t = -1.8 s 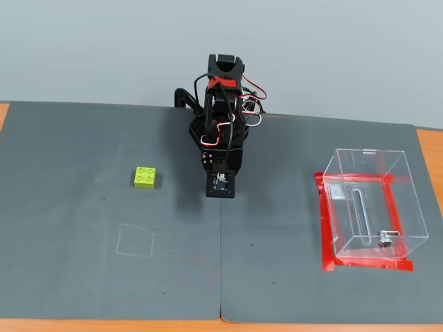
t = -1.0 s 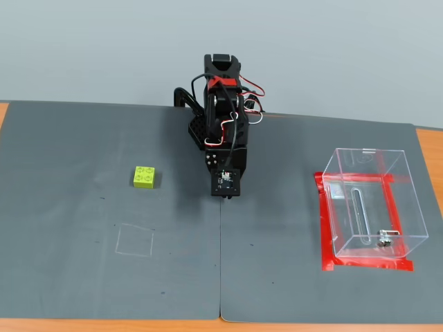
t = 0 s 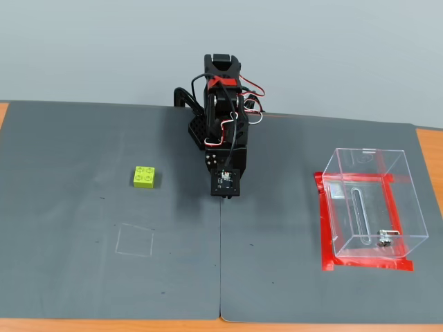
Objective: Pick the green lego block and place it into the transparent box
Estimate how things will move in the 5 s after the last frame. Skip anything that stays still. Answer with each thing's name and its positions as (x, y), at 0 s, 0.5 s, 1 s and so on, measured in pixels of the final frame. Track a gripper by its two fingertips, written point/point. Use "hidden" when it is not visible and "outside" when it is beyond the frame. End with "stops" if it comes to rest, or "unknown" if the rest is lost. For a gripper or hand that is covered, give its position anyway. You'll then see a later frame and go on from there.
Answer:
gripper: (225, 198)/(225, 198) (225, 198)/(225, 198) (225, 198)/(225, 198) (225, 198)/(225, 198) (225, 198)/(225, 198) (225, 198)/(225, 198) (225, 198)/(225, 198) (227, 199)/(227, 199) (228, 203)/(228, 203) (208, 200)/(208, 200) (206, 206)/(206, 206)

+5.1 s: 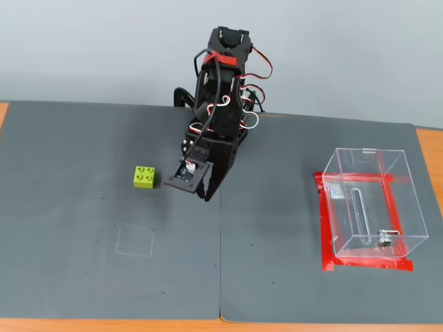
gripper: (205, 204)/(205, 204) (171, 187)/(170, 187) (137, 152)/(137, 151) (125, 152)/(125, 143) (132, 165)/(131, 153) (132, 170)/(131, 159) (137, 178)/(134, 167) (136, 179)/(134, 167) (138, 183)/(136, 171) (141, 185)/(139, 173) (143, 189)/(140, 177)

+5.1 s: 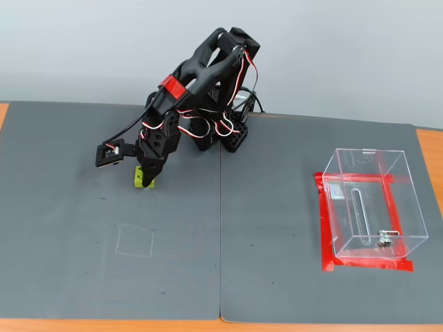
green lego block: (145, 177) (147, 176) (138, 168) (164, 174) (244, 182) (323, 175) (372, 170) (395, 169) (393, 175) (387, 183) (376, 202)
gripper: (143, 189)/(140, 177) (144, 188)/(142, 179) (138, 179)/(133, 171) (165, 188)/(153, 182) (258, 193)/(242, 194) (331, 179)/(319, 186) (383, 166)/(376, 175) (398, 167)/(392, 176) (394, 174)/(389, 183) (392, 176)/(387, 185) (392, 176)/(384, 189)

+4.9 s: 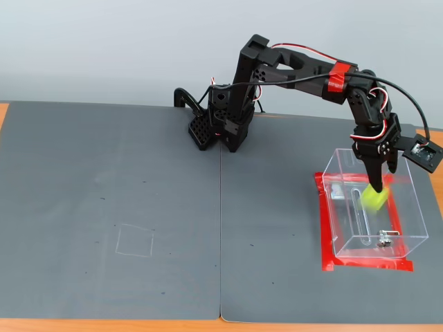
green lego block: (374, 197) (381, 216) stops
gripper: (392, 176)/(385, 188) (392, 176)/(384, 189) (382, 174)/(382, 175) (318, 172)/(318, 172) (238, 173)/(238, 173) (230, 189)/(230, 189) (223, 203)/(223, 203) (212, 208)/(212, 208) stops

